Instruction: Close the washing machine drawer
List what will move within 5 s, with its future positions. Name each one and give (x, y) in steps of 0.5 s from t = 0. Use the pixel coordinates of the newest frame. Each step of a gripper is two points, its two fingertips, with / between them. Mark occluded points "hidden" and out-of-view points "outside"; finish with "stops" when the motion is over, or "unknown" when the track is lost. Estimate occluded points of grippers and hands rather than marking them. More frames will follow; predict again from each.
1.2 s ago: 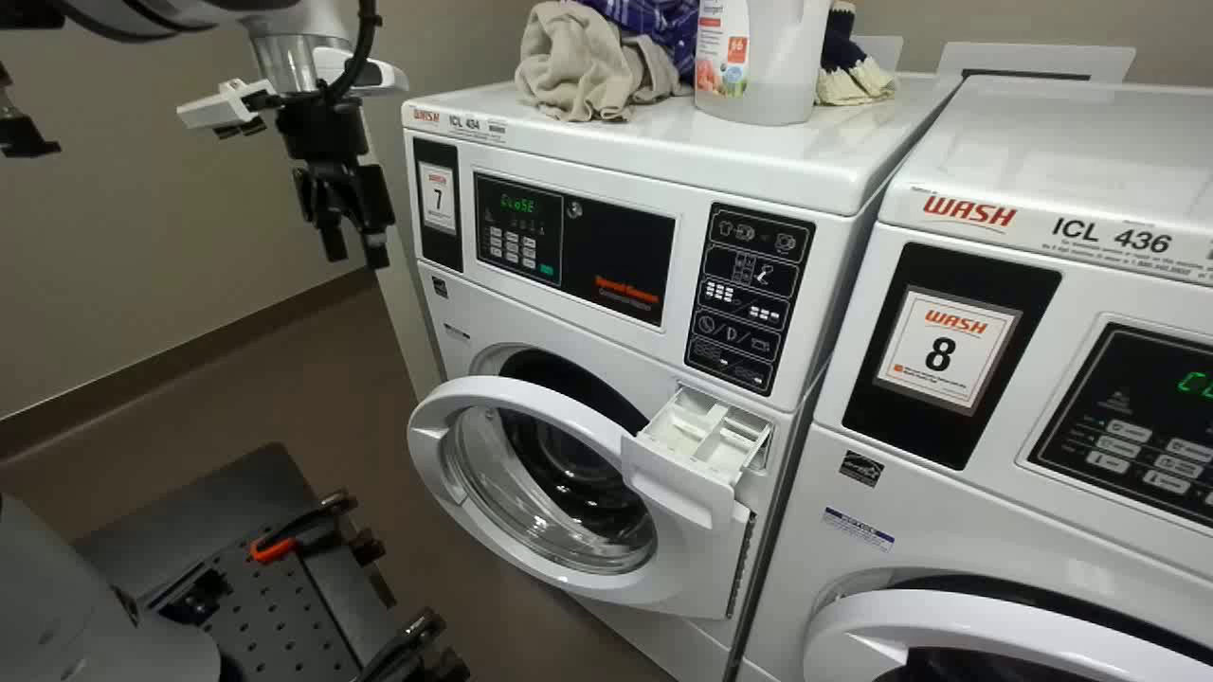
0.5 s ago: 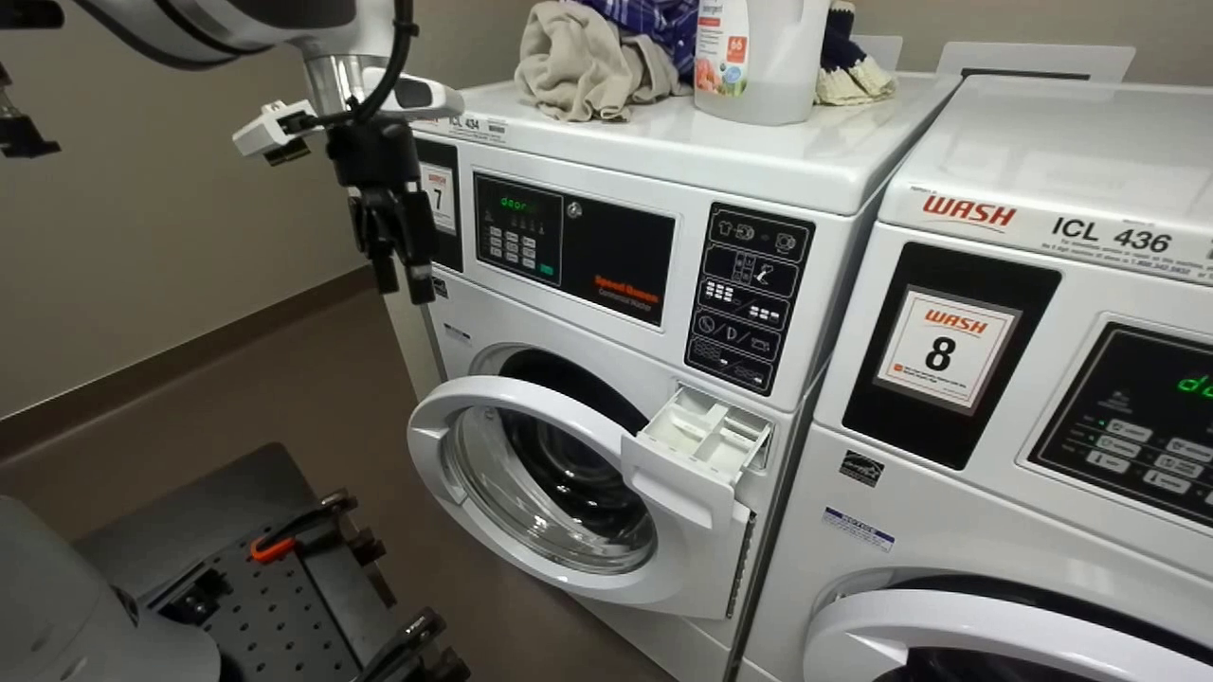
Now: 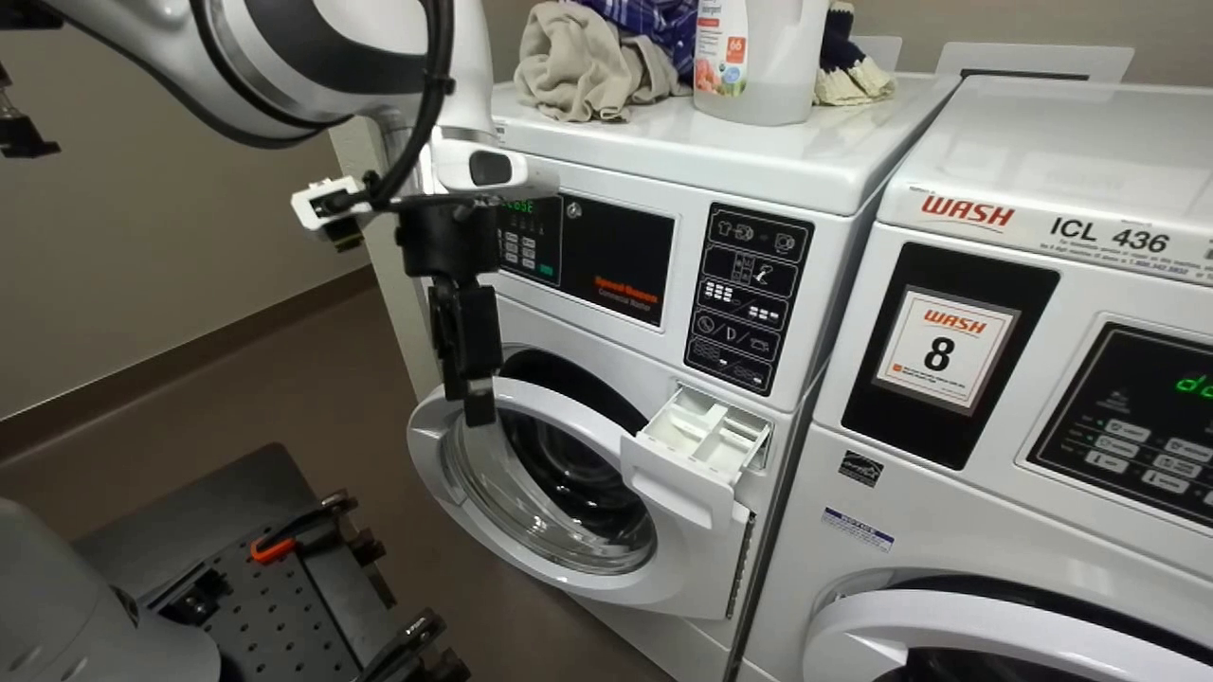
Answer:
white detergent drawer: (696, 453) (696, 453) (696, 453) (696, 453) (701, 448) (713, 435) (722, 426) stops
gripper: (484, 420)/(460, 397) (537, 521)/(523, 482) (585, 595)/(579, 543) (628, 600)/(629, 549) (659, 556)/(657, 515) (690, 513)/(686, 479) (717, 494)/(709, 463) (692, 481)/(688, 451) (662, 381)/(655, 362) (602, 265)/(582, 253) (563, 203)/(538, 195)

